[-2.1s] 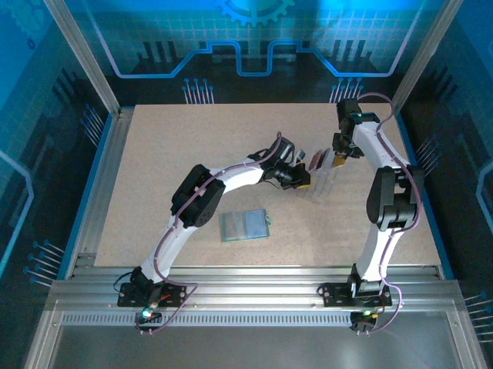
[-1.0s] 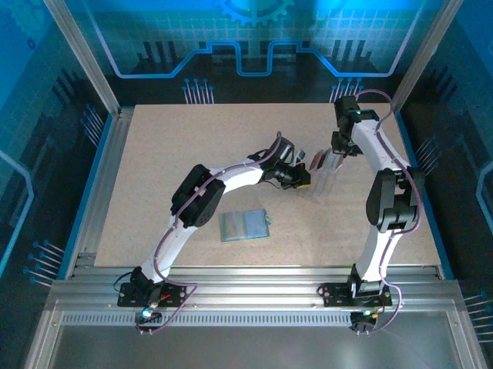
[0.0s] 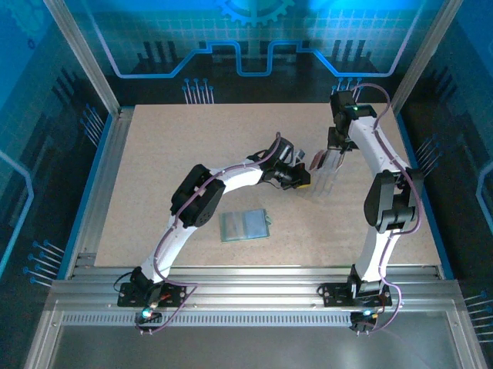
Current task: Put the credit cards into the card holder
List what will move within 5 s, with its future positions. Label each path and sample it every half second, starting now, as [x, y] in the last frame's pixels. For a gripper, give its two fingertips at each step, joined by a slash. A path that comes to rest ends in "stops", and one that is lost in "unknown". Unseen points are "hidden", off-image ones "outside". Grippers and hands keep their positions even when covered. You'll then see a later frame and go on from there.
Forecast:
gold credit card: [334, 148] [333, 145] [316, 154] [278, 182] [253, 200] [248, 206] [244, 211] [242, 215] [242, 220] [241, 224] [239, 225]
robot's left gripper: [309, 184]/[309, 184] [302, 182]/[304, 181] [290, 173]/[295, 170] [235, 204]/[246, 203] [220, 220]/[230, 219] [220, 223]/[228, 222] stops
robot's right gripper: [344, 147]/[344, 147] [341, 146]/[341, 146] [330, 145]/[330, 145] [280, 172]/[280, 172] [251, 194]/[251, 194] [248, 203]/[248, 203] [246, 207]/[246, 207] [244, 210]/[244, 210] [242, 213]/[242, 213] [243, 220]/[243, 220] [240, 220]/[240, 220]

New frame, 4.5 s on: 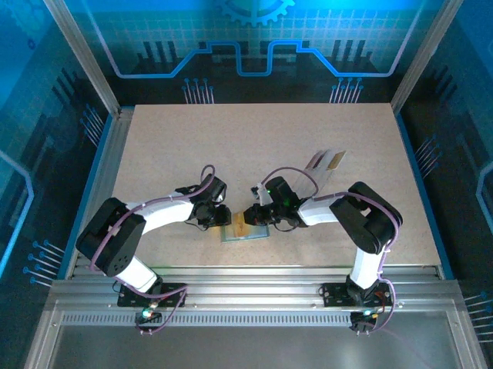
robot's right gripper: [243, 220]/[243, 220] [240, 220]/[240, 220] [236, 221]/[236, 221] [235, 224]/[240, 223] [235, 225]/[244, 224] [236, 226]/[245, 224] [233, 226]/[243, 224] [233, 222]/[248, 218] [250, 209]/[256, 206] [255, 214]/[264, 210] [257, 214]/[261, 212]

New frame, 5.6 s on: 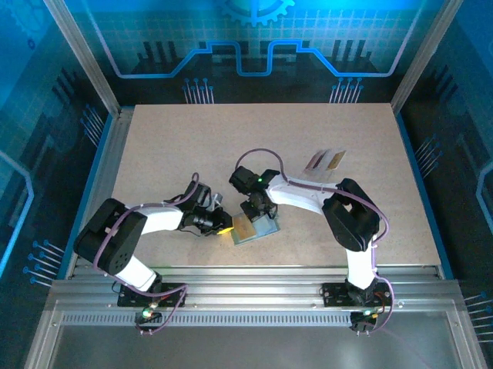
robot's right gripper: [257, 212]/[257, 212] [256, 213]/[260, 210] [250, 218]/[262, 210] [252, 231]/[266, 221] [259, 227]/[275, 217] [257, 210]/[266, 205] [259, 215]/[264, 212] [259, 213]/[259, 213] [244, 217]/[246, 216] [245, 213]/[250, 211] [263, 207]/[269, 204]

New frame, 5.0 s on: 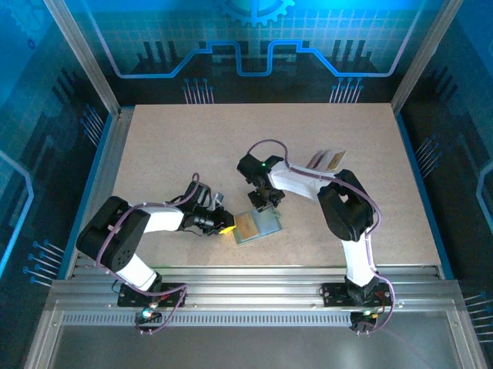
gold credit card: [246, 227] [246, 227] [246, 227] [243, 227] [241, 227] stops
robot's left gripper: [233, 227]/[236, 226] [233, 227]/[236, 226] [233, 228]/[236, 226] [233, 228]/[236, 227] [233, 228]/[236, 225] [229, 228]/[235, 225] [219, 232]/[229, 228] [224, 225]/[229, 222] [232, 227]/[236, 225] stops
robot's right gripper: [263, 208]/[269, 204] [263, 210]/[267, 208] [264, 210]/[264, 210] [250, 213]/[250, 213] [240, 219]/[246, 217] [239, 220]/[251, 216] [236, 222]/[252, 217] [235, 221]/[252, 217] [237, 219]/[254, 217] [245, 215]/[261, 212] [246, 220]/[263, 215]

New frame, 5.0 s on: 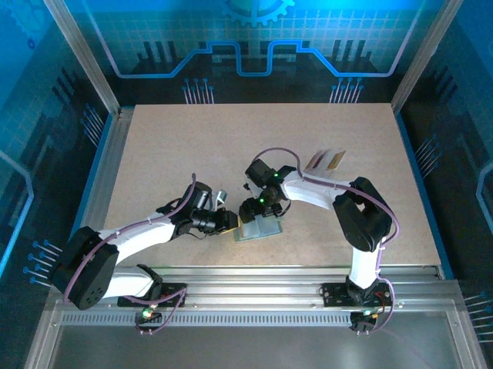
robot's left gripper: [235, 226]/[239, 225] [234, 225]/[238, 223] [231, 224]/[235, 223] [233, 219]/[237, 218] [247, 216]/[251, 214] [257, 214]/[261, 213] [255, 223]/[259, 222] stops
robot's right gripper: [246, 220]/[263, 215] [246, 226]/[262, 219] [258, 219]/[266, 215] [269, 220]/[276, 217] [283, 211]/[293, 208] [285, 206]/[292, 204] [306, 178]/[325, 178] [335, 155]/[355, 159] [338, 156]/[355, 160] [342, 157]/[357, 159] [345, 155]/[358, 157]

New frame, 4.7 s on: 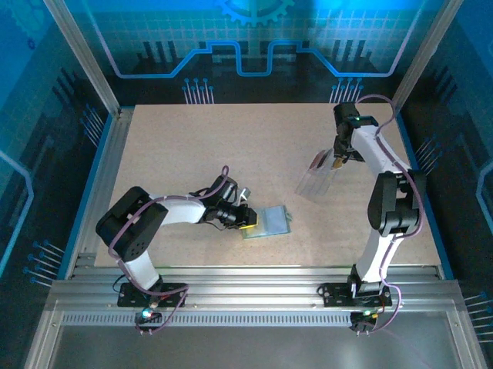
clear acrylic card stand: [319, 175] [319, 176] [319, 177] [320, 177] [320, 177] [316, 177] [303, 178] stops
gold credit card: [339, 161] [339, 161] [340, 162] [341, 162] [340, 162] [334, 161] [313, 160] [312, 161] [314, 161] stops
red credit card: [317, 160] [317, 160] [318, 160] [319, 161] [319, 161] [312, 162] [290, 165] stops
dark credit card: [322, 160] [322, 160] [323, 161] [325, 161] [325, 161] [318, 161] [297, 162] stops
robot's left gripper: [253, 224]/[257, 223] [253, 223]/[256, 222] [252, 223]/[255, 222] [251, 222]/[254, 221] [248, 220]/[252, 219] [251, 206]/[255, 204] [274, 181]/[276, 180] [293, 189]/[293, 189] stops
robot's right gripper: [345, 155]/[358, 157] [342, 155]/[356, 157] [340, 158]/[353, 159] [346, 158]/[356, 160] [343, 160]/[353, 161] [335, 158]/[340, 159] [308, 161]/[316, 160] [307, 162]/[319, 161] [312, 162]/[325, 160] [317, 161]/[329, 159] [318, 160]/[328, 158]

